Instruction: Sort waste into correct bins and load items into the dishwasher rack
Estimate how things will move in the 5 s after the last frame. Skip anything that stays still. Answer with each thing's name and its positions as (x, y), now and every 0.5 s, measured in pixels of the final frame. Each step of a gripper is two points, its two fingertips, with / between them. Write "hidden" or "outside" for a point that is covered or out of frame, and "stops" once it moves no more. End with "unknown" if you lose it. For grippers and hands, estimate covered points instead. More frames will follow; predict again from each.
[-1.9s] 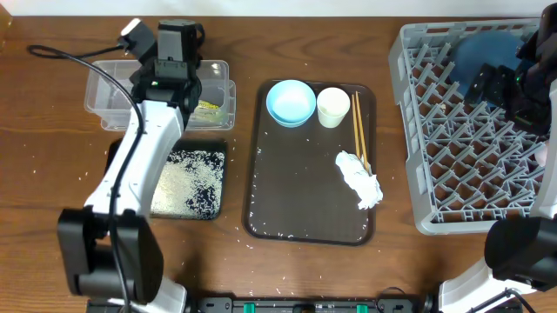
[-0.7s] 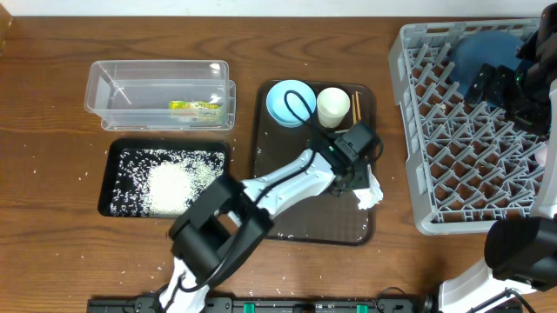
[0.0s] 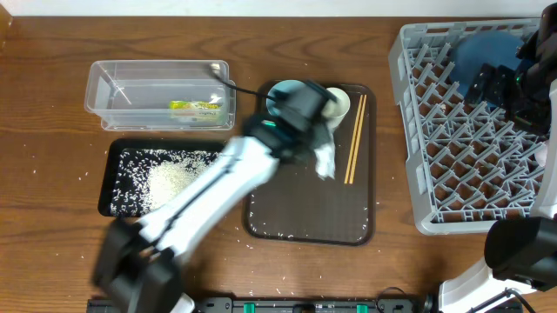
crumpled white napkin: (324, 155) (238, 82) (180, 97) (179, 96) stops
left gripper: (315, 139)/(322, 135) (218, 75)/(225, 69) (162, 88)/(169, 82) (118, 113)/(125, 108) (75, 138)/(82, 134) (66, 143)/(73, 139) stops
right gripper: (466, 101)/(483, 68) (466, 101)/(483, 68) (466, 101)/(483, 68) (465, 97)/(482, 64) (463, 92)/(481, 60) (413, 108)/(424, 78) (368, 128)/(387, 117) (342, 140)/(365, 142) (344, 142)/(363, 147) (346, 146)/(360, 149) (351, 150)/(359, 151)

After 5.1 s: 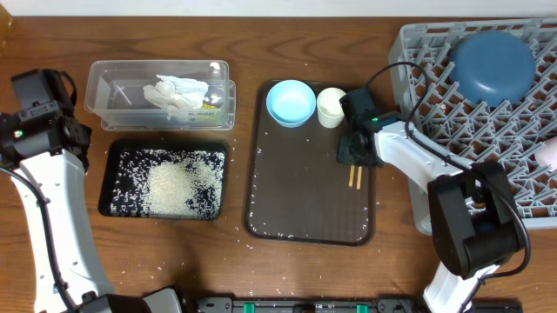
wooden chopstick: (356, 142) (399, 79) (410, 83) (420, 86) (430, 90) hidden hidden hidden hidden hidden hidden
wooden chopstick: (362, 143) (362, 143) (362, 143) (362, 143) (362, 143) (362, 143) (362, 143) (367, 137) (375, 127) (384, 117) (443, 79)
right gripper: (352, 150)/(359, 151) (393, 100)/(400, 101) (405, 100)/(412, 101) (416, 100)/(423, 100) (427, 100)/(434, 100) (409, 108)/(422, 109) (371, 132)/(386, 133) (359, 138)/(373, 140) (369, 130)/(380, 131) (379, 123)/(386, 123) (438, 97)/(445, 98)

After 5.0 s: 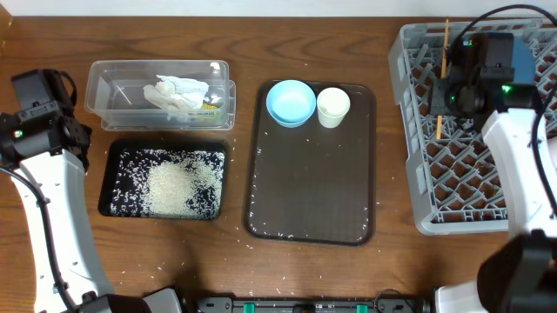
wooden chopstick: (443, 79) (426, 109) (421, 113) stops
white cup: (332, 107) (332, 107) (332, 107) (332, 107) (332, 107) (332, 107) (336, 112) hidden (526, 103) (509, 107) (502, 112)
right gripper: (438, 97)/(445, 98) (420, 106)/(432, 106) (382, 96)/(396, 110) (328, 107)/(343, 117) (308, 110)/(329, 105) (313, 112)/(329, 107) (320, 114)/(326, 111) (414, 47)/(419, 50) (509, 88)/(513, 91) (517, 103)/(520, 107) (512, 103)/(514, 108)

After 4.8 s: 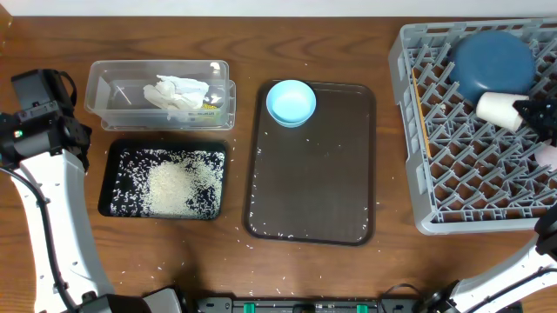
white cup: (502, 111) (503, 112) (503, 113) (513, 124) (523, 135) (533, 146) stops
right gripper: (513, 103)/(514, 108) (511, 103)/(514, 108) (510, 104)/(513, 109) outside outside outside outside (537, 127)/(547, 139) (528, 104)/(537, 116) (410, 82)/(416, 97) (307, 90)/(318, 97)

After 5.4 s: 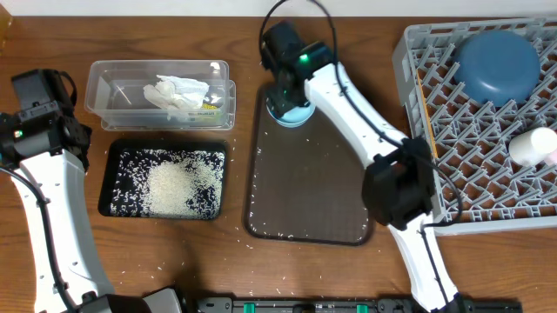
small light blue bowl: (291, 103) (292, 104) (353, 89) (450, 63) (482, 95) (470, 102) (470, 108) (478, 117) (480, 129) (481, 141) (481, 141)
right gripper: (270, 106)/(289, 102) (269, 121)/(282, 115) (330, 96)/(336, 94) (434, 62)/(438, 63) (485, 86)/(487, 90) (478, 94)/(480, 99) (475, 106)/(477, 110) (480, 123)/(483, 127) (488, 136)/(492, 142) (495, 150)/(501, 158) (464, 183)/(493, 180)

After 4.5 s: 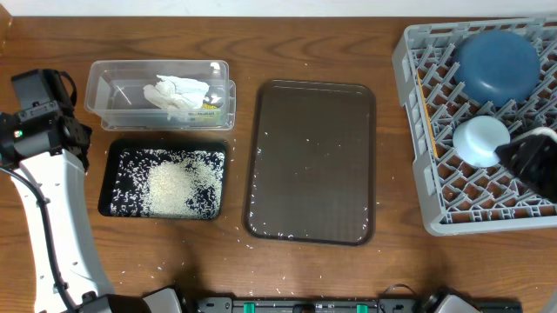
left gripper: (66, 143)/(73, 139) (66, 143)/(73, 139) (66, 143)/(73, 139) (66, 143)/(73, 139) (66, 143)/(73, 139) (66, 143)/(73, 139) (66, 143)/(73, 139) (66, 143)/(73, 139) (75, 156)/(87, 148) (96, 187)/(120, 169) (117, 217)/(154, 190)
right gripper: (495, 150)/(501, 158) (464, 183)/(493, 180) (434, 216)/(484, 202) (407, 224)/(469, 203) (392, 194)/(450, 173) (403, 180)/(455, 170) (409, 177)/(460, 175) stops

